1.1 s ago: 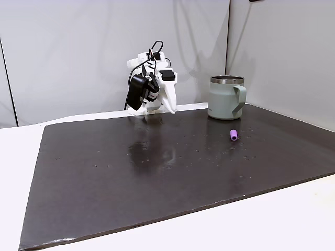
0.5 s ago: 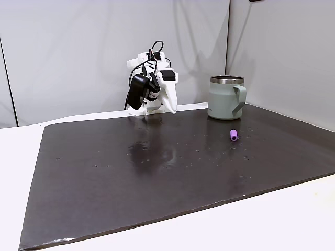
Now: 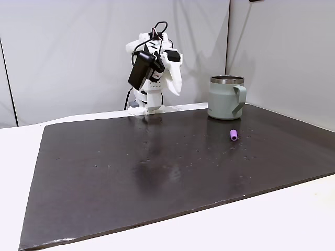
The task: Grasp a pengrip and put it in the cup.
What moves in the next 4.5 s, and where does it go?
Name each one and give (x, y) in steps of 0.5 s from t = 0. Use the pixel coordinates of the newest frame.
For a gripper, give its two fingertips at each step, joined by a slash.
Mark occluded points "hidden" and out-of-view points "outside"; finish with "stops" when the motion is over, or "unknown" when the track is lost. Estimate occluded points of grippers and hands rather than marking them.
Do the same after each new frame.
purple pen grip: (233, 135) (233, 135) (233, 135) (233, 135) (233, 135) (233, 134) (231, 132) (238, 75) (236, 70) (233, 65)
white robot gripper: (177, 95)/(179, 95) (192, 107)/(201, 106) (207, 119)/(222, 117) (220, 131)/(240, 128) (225, 139)/(243, 136) (229, 139)/(241, 137) (228, 136)/(234, 134) (236, 78)/(241, 74) (233, 73)/(238, 70) (230, 67)/(236, 65)

